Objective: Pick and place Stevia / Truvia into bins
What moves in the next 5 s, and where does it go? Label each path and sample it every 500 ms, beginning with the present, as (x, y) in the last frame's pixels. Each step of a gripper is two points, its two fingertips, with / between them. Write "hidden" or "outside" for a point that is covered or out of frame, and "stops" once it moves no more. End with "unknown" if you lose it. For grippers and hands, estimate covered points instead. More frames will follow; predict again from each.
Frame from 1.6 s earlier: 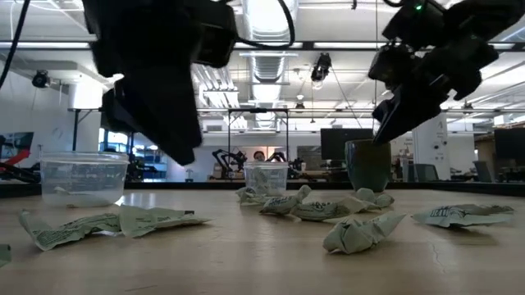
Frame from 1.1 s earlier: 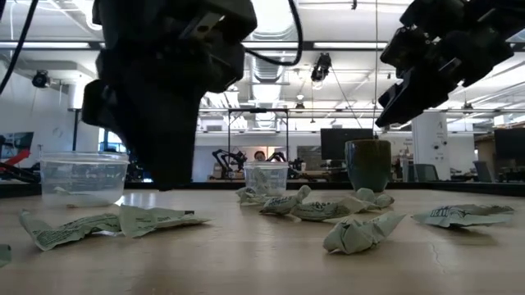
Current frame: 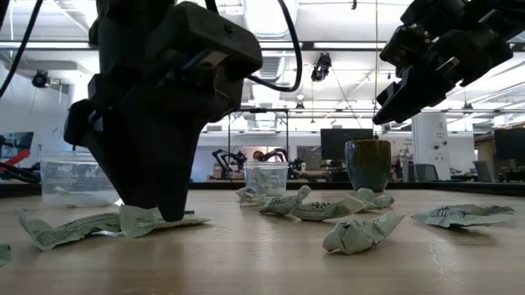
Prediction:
light green sweetener packet: (159, 220) (152, 163) (145, 105) (122, 128) (95, 172) (83, 187) stops
light green sweetener packet: (70, 229) (71, 229) (72, 228) (72, 228) (72, 228) (72, 228) (72, 228) (72, 228) (72, 228) (92, 225) (163, 213)
robot's left gripper: (146, 233)/(169, 231) (173, 213)/(173, 213) (162, 114)/(162, 114) (96, 108)/(96, 108) (84, 131)/(85, 131) (114, 110)/(123, 105) (132, 69)/(136, 45) (120, 151)/(117, 131) (55, 200)/(34, 194) (51, 226)/(28, 228) (163, 205)/(164, 205)

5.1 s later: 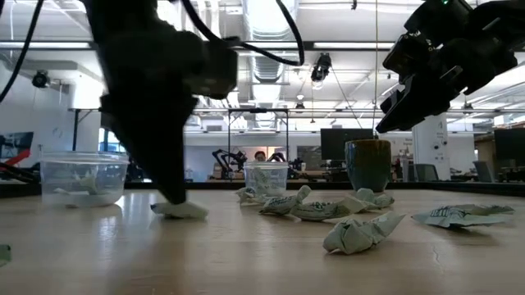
light green sweetener packet: (180, 211) (184, 209) (189, 208) (194, 206) (202, 206) (212, 122) (131, 98) (102, 119) (90, 178) (87, 192) (87, 193)
robot's left gripper: (178, 202)/(182, 202) (194, 192)/(191, 193) (186, 199)/(181, 203) (194, 223)/(189, 228) (205, 213)/(205, 213) (218, 125)/(218, 125) (133, 93)/(133, 93) (106, 117)/(106, 117) (98, 142)/(99, 142) (110, 113)/(114, 108) (150, 86)/(153, 82)
robot's right gripper: (381, 128)/(378, 130) (383, 131)/(380, 133) (385, 135)/(382, 137) (382, 132)/(380, 134) (383, 132)/(380, 135) (383, 132)/(380, 134) (383, 132)/(380, 135) (382, 131)/(379, 134) (382, 131)/(379, 134) (399, 121)/(394, 124) (396, 138)/(389, 141)

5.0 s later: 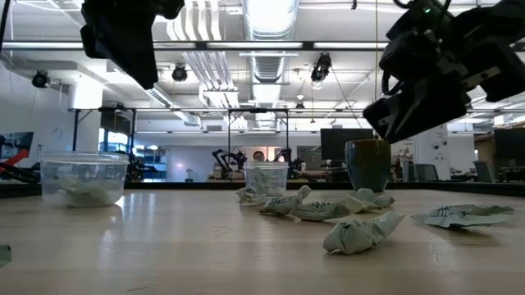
light green sweetener packet: (2, 255) (2, 255) (2, 255) (2, 255) (2, 255) (5, 252) (9, 249) (98, 132) (101, 90) (92, 119) (95, 122)
robot's left gripper: (150, 86)/(153, 82) (116, 4)/outside (3, 42)/outside outside outside outside outside (100, 143)/(99, 142) (99, 83)/(99, 83) (95, 125)/(96, 125) (97, 128)/(97, 128)
robot's right gripper: (396, 138)/(389, 141) (384, 169)/(378, 171) (378, 164)/(372, 166) (377, 163)/(372, 166) (375, 161)/(369, 163) (375, 161)/(370, 164) (376, 161)/(370, 164) (375, 161)/(370, 163) (371, 157)/(366, 160) stops

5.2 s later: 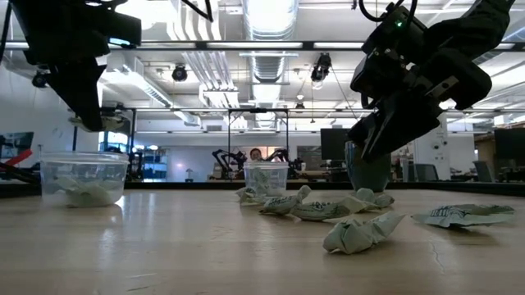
light green sweetener packet: (96, 123) (91, 178) stops
light green sweetener packet: (373, 198) (373, 198) (373, 198) (373, 198) (372, 198) (350, 174) (304, 133) (273, 132) (261, 153) (263, 176) (265, 178)
robot's left gripper: (97, 128)/(97, 128) (92, 121)/(93, 122) (130, 58)/(133, 53) outside (172, 6)/(174, 3) stops
robot's right gripper: (371, 157)/(366, 160) (373, 156)/(368, 159) (372, 156)/(364, 158) (383, 193)/(368, 196) (372, 215)/(363, 217) (356, 188)/(356, 188) (275, 115)/(275, 115) (261, 140)/(261, 140) (254, 152)/(254, 152) (258, 156)/(259, 157) (269, 137)/(270, 141)

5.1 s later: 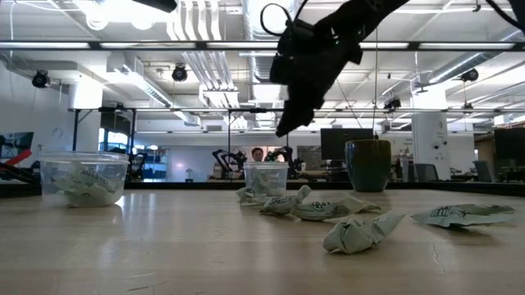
light green sweetener packet: (482, 211) (482, 211) (482, 211) (482, 211) (482, 211) (474, 206) (467, 202) (430, 182) (365, 143) (293, 103) (277, 120)
robot's right gripper: (278, 131)/(277, 136) (337, 138)/(330, 143) (437, 171)/(425, 177) (472, 167)/(454, 169) (499, 188)/(456, 191) (512, 221)/(453, 218) (484, 219)/(457, 217) (461, 209)/(458, 209) (360, 148)/(360, 148) (277, 99)/(277, 99) (265, 124)/(265, 124)

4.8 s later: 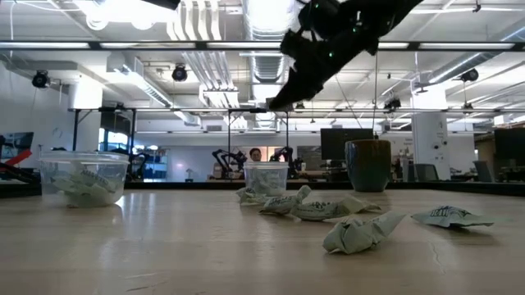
light green sweetener packet: (280, 105) (273, 137) (267, 149) (266, 170) (266, 175) stops
robot's left gripper: (174, 6)/(177, 2) (174, 6)/(177, 3) (175, 6)/(177, 2) (175, 6)/(177, 2) (175, 5)/(177, 2) (202, 12)/(201, 7) (236, 99)/(237, 95) (262, 134)/(265, 131) (253, 174)/(259, 173) (249, 187)/(256, 186) (245, 191)/(253, 191)
robot's right gripper: (270, 107)/(270, 107) (263, 142)/(263, 142) (257, 150)/(257, 150) (255, 151)/(257, 153) (285, 119)/(283, 124) (351, 112)/(346, 119) (405, 116)/(399, 124) (426, 117)/(419, 125) (422, 114)/(415, 121) (392, 85)/(384, 91) (380, 86)/(374, 90)

